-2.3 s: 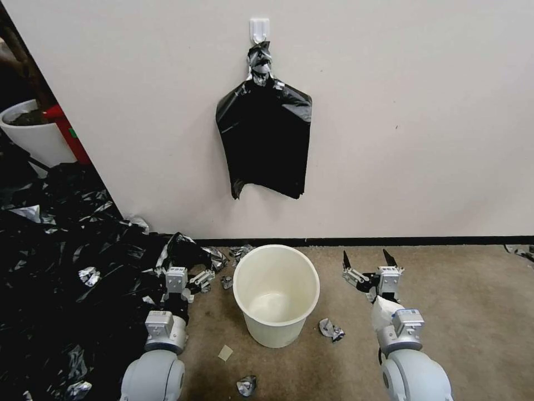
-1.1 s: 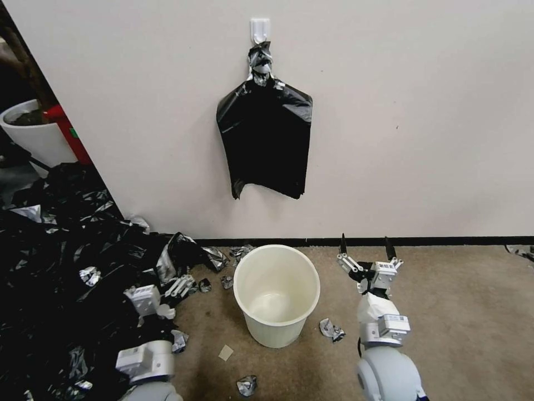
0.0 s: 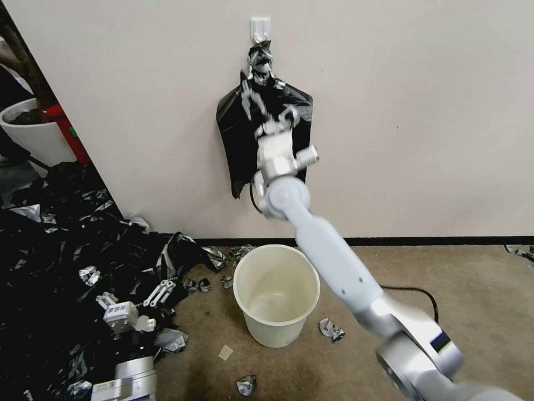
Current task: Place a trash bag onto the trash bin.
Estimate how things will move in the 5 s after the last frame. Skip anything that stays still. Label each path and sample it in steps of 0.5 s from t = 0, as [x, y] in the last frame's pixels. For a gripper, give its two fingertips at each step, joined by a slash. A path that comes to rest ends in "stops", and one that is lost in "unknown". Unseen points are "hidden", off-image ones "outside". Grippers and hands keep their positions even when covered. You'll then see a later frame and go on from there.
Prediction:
robot's left gripper: [116, 266]/[164, 256] [98, 272]/[148, 260] [99, 273]/[150, 262] [105, 275]/[155, 264] [108, 275]/[157, 265] [108, 276]/[158, 266] [111, 277]/[161, 267] [110, 278]/[160, 269] [112, 279]/[161, 269] [113, 276]/[161, 267] [104, 259]/[152, 249]
robot's right gripper: [257, 96]/[242, 72] [255, 80]/[241, 54] [260, 63]/[252, 48] [258, 74]/[256, 71] [263, 72]/[259, 64] [261, 65]/[261, 65] [259, 66]/[259, 66] [259, 82]/[259, 82] [257, 99]/[257, 99] [250, 161]/[250, 161] [248, 187]/[248, 187]

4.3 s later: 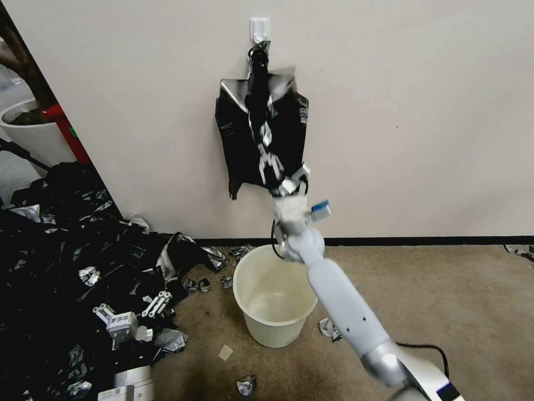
robot's left gripper: [112, 278]/[161, 269] [109, 272]/[156, 262] [114, 183]/[165, 188] [177, 107]/[219, 139] [234, 110]/[259, 147] [239, 121]/[252, 144] [233, 131]/[234, 132] [229, 129]/[229, 129] [230, 132]/[230, 132] stops
robot's right gripper: [255, 132]/[255, 132] [245, 188]/[245, 188] [257, 163]/[257, 163] [245, 162]/[245, 162] [247, 163]/[247, 163] [248, 160]/[248, 160] [251, 161]/[250, 161] [254, 175]/[248, 176] [317, 148]/[289, 149] [303, 131]/[267, 139] [295, 125]/[269, 133]

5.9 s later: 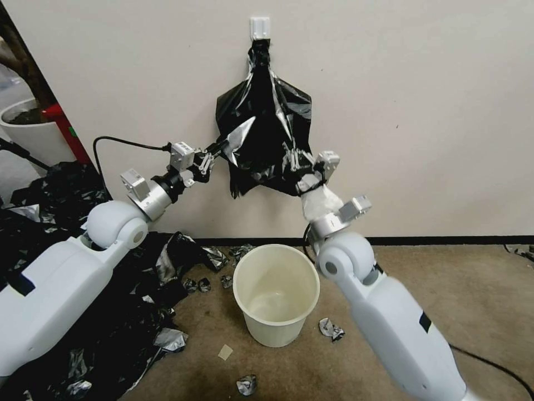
black trash bag: [264, 134] [264, 138] [264, 139] [264, 139] [264, 137] [265, 134] [266, 134] [265, 140] [263, 159] [271, 199] [277, 238]
robot's left gripper: [227, 142]/[228, 142] [229, 149]/[229, 149] [213, 142]/[229, 154] [216, 138]/[246, 168] [229, 148]/[240, 160] [232, 139]/[251, 160] [232, 143]/[251, 164] [238, 157]/[244, 162] [237, 173]/[237, 173] [247, 194]/[247, 195] [259, 220]/[259, 220]
robot's right gripper: [281, 132]/[281, 132] [281, 133]/[281, 133] [278, 126]/[278, 126] [272, 125]/[271, 125] [265, 122]/[265, 122] [261, 125]/[261, 125] [262, 120]/[262, 120] [275, 120]/[275, 120] [297, 196]/[297, 196] [308, 228]/[308, 228] [315, 231]/[314, 231]

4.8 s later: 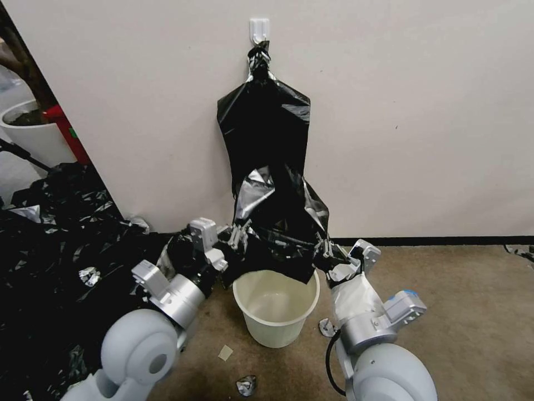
black trash bag: [275, 226] [279, 262] [274, 280] [271, 290] [271, 293] [272, 299] [273, 305] [272, 306] [270, 306] stops
robot's left gripper: [256, 208]/[256, 208] [255, 250]/[255, 250] [249, 288]/[249, 288] [235, 304]/[235, 304] [232, 313]/[232, 313] [230, 311]/[230, 311] [227, 315]/[227, 315] [227, 318]/[232, 318] [203, 304]/[229, 306] [207, 281]/[241, 300] [165, 242]/[203, 249]
robot's right gripper: [315, 224]/[315, 224] [314, 254]/[314, 254] [311, 296]/[311, 296] [311, 311]/[311, 311] [311, 322]/[311, 322] [313, 311]/[312, 311] [314, 314]/[314, 314] [315, 315]/[308, 314] [337, 321]/[307, 318] [321, 254]/[289, 254] [299, 253]/[274, 261]

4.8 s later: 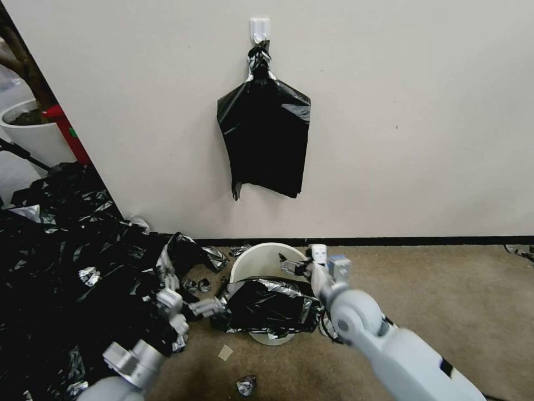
black trash bag: [267, 306] [263, 305] [254, 295] [252, 282] [255, 281] [253, 281] [253, 282] [253, 282] [254, 282] [255, 282] [259, 281]
white trash bin: [273, 292] [269, 291] [269, 288] [277, 284] [282, 285] [279, 285] [279, 285] [279, 285] [280, 286] [281, 288] [274, 287]
robot's left gripper: [191, 256]/[227, 272] [155, 244]/[193, 247] [153, 248]/[191, 247] [157, 254]/[194, 251] [156, 260]/[194, 255] [162, 271]/[197, 263] [172, 275]/[205, 267] [219, 283]/[246, 272] [240, 283]/[259, 276] [246, 287]/[251, 285] [237, 294]/[238, 294]
robot's right gripper: [306, 252]/[277, 256] [293, 252]/[275, 257] [299, 263]/[294, 263] [318, 280]/[316, 279] [334, 262]/[318, 257] [284, 269]/[266, 270] [269, 276]/[269, 276] [274, 269]/[274, 269] [278, 265]/[278, 265] [281, 260]/[281, 260] [293, 247]/[293, 247]

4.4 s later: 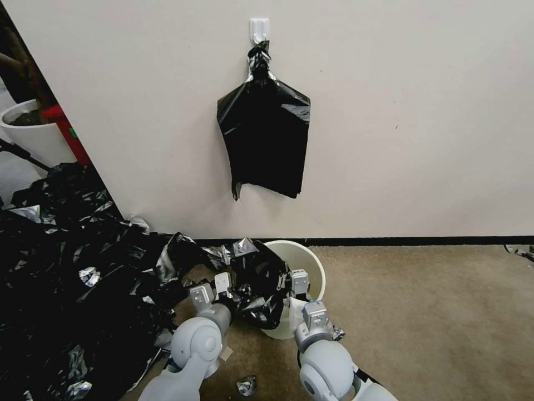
black trash bag: [255, 282] [259, 281] [263, 281] [265, 278] [261, 269] [256, 261] [256, 263] [256, 267] [255, 266] stops
white trash bin: [282, 288] [275, 287] [268, 286] [262, 283] [258, 274] [254, 264] stops
robot's left gripper: [245, 286]/[253, 284] [238, 293]/[239, 293] [235, 283]/[236, 283] [228, 255]/[229, 256] [215, 249]/[216, 249] [216, 249]/[217, 249] [219, 253]/[220, 252] stops
robot's right gripper: [280, 262]/[280, 262] [291, 249]/[291, 249] [319, 259]/[319, 259] [308, 308]/[308, 308] [304, 313]/[289, 311] [298, 285]/[264, 301] [287, 278]/[268, 290] [257, 300]/[257, 300] [261, 316]/[261, 316] [276, 318]/[273, 328] [284, 288]/[275, 313]

